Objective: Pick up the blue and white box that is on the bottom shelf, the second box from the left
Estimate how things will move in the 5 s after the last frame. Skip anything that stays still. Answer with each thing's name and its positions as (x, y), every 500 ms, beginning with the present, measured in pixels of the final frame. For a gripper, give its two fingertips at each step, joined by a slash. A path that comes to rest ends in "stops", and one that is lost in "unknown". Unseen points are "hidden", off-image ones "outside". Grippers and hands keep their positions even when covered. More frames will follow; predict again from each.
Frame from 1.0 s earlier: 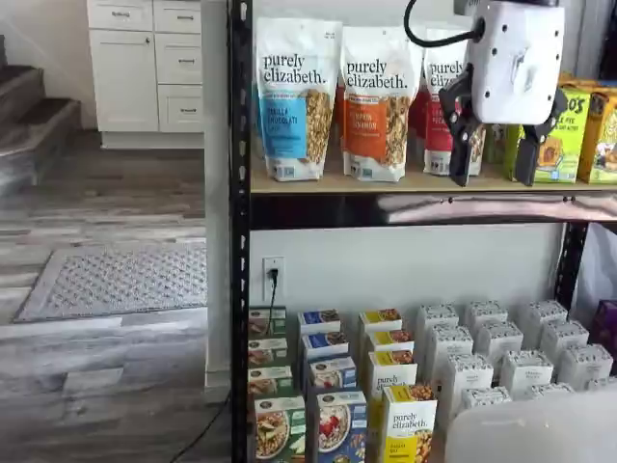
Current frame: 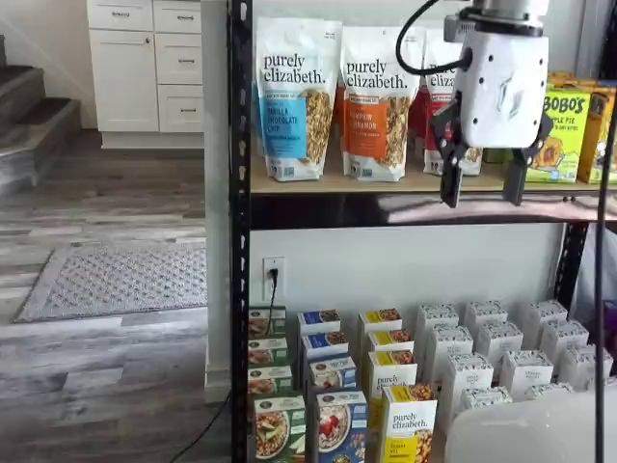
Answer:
robot gripper: (450, 205)/(513, 204) (435, 236)/(496, 233) (419, 271)/(476, 267) (402, 309)/(458, 305) (392, 338)/(446, 333) (379, 360)/(432, 356) (368, 377)/(419, 374) (359, 392)/(408, 389) (355, 398)/(402, 394) (347, 399)/(393, 394) (342, 404)/(387, 397)

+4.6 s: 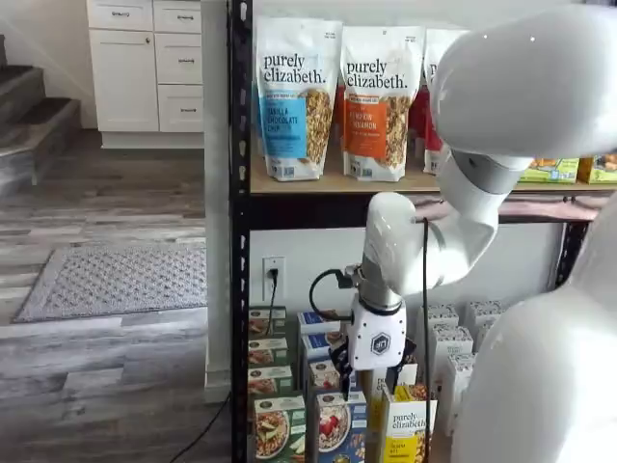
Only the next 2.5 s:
robot gripper: (345, 399)/(391, 394) (341, 405)/(386, 398) (338, 409)/(382, 403) (338, 413)/(381, 406) stops

